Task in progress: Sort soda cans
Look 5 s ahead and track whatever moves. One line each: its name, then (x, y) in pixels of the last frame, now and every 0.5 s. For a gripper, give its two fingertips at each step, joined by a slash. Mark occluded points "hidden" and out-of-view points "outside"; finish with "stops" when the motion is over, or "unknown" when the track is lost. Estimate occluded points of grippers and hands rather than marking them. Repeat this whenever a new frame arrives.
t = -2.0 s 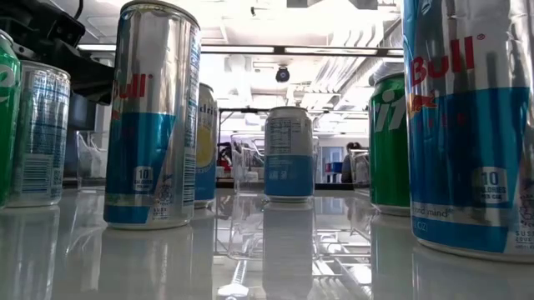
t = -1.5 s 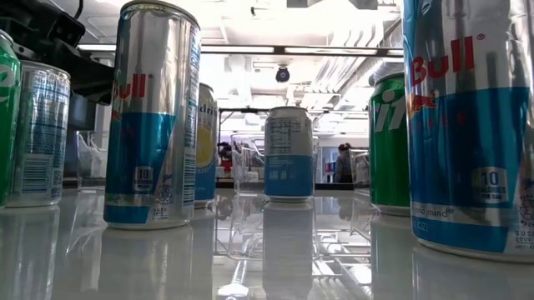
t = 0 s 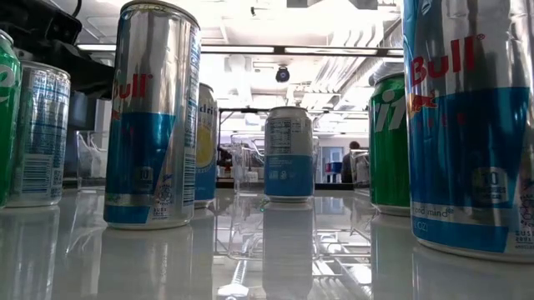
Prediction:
robot's left gripper: (126, 57)/(119, 53) outside outside outside (130, 1)/outside stops
robot's right gripper: (424, 99)/(422, 100) outside outside (371, 9)/(368, 28) (376, 34)/(360, 52) (402, 88)/(375, 102) (415, 123)/(392, 130) (396, 123)/(387, 130) (387, 72)/(397, 79) (408, 92)/(425, 94) (416, 130)/(435, 132)

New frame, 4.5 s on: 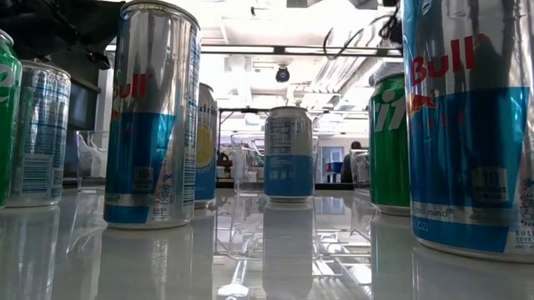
white and blue Spindrift can: (289, 154) (289, 154) (289, 154) (289, 154) (289, 154) (289, 154) (289, 154) (289, 154) (290, 152) (297, 144) (349, 143)
robot's left gripper: (129, 0)/outside (130, 1)/outside outside outside outside outside (131, 3)/outside outside outside (132, 4)/outside (141, 42)/(139, 34)
robot's right gripper: (408, 92)/(425, 94) (416, 130)/(435, 132) (420, 143)/(440, 144) (409, 123)/(428, 127) (333, 51)/(339, 66) outside outside (292, 78)/(282, 88) (288, 123)/(278, 128) (284, 124)/(281, 129) (343, 91)/(358, 97)

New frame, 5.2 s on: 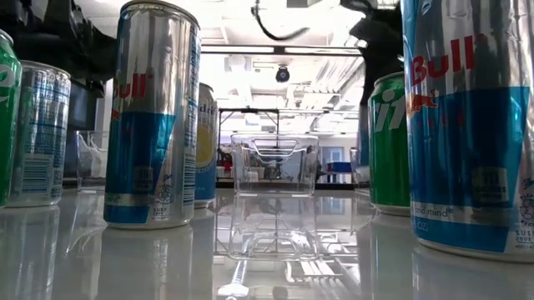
white and blue Spindrift can: (382, 144) (383, 152) (375, 153) (369, 154) (367, 155) (367, 155) (367, 138) (366, 111) hidden hidden hidden
robot's right gripper: (367, 109)/(389, 115) (360, 123)/(389, 131) (354, 121)/(385, 130) (342, 113)/(371, 125) (355, 69)/(361, 85) (365, 111)/(344, 120) (361, 136)/(349, 142) (345, 95)/(348, 105) (381, 72)/(390, 73) (374, 113)/(382, 116) (379, 139)/(386, 143)

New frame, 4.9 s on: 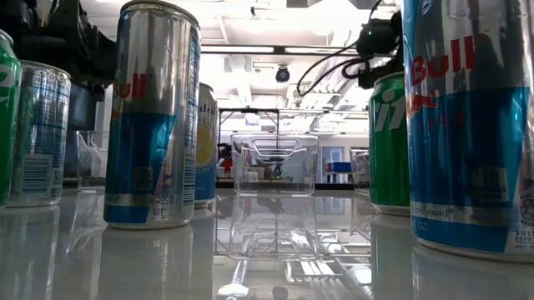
robot's right gripper: (378, 136)/(385, 140) (382, 143)/(389, 148) (380, 141)/(390, 148) (361, 116)/(370, 117) (379, 106)/(376, 108) (400, 148)/(400, 148) (378, 160)/(378, 160) (355, 139)/(355, 139) (287, 60)/(287, 63) (255, 3)/(252, 33) outside/(398, 6)

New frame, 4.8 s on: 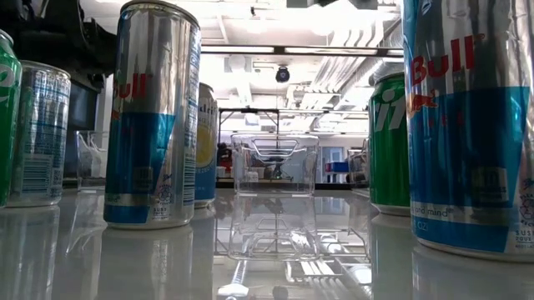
green Sprite can: (403, 144) (403, 144) (403, 144) (403, 144) (403, 144) (403, 144) (403, 144) (403, 144) (403, 144) (379, 147) (373, 148)
robot's right gripper: outside/(323, 1) outside/(486, 7) (532, 5)/(504, 55) outside/(499, 65) outside/(492, 92) outside/(498, 95) outside/(518, 98) outside/(498, 112) outside/(489, 120) outside/(437, 29) outside

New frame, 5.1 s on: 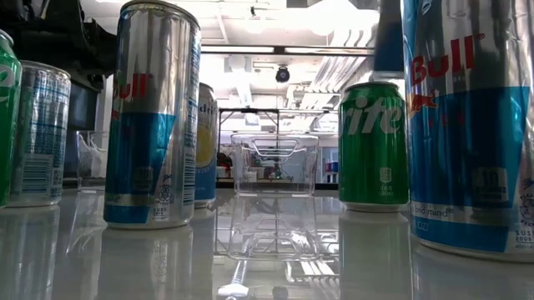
white and blue Spindrift can: (398, 32) hidden hidden hidden hidden hidden hidden (368, 89) (370, 81) hidden hidden
robot's right gripper: outside/(391, 5) (417, 101)/(393, 111) (408, 130)/(387, 139) (379, 89)/(369, 103) (381, 99)/(414, 113) (378, 135)/(411, 139) (386, 150)/(401, 151) (386, 120)/(387, 126) (366, 51)/(372, 51) (396, 121)/(396, 121) (412, 145)/(408, 147)

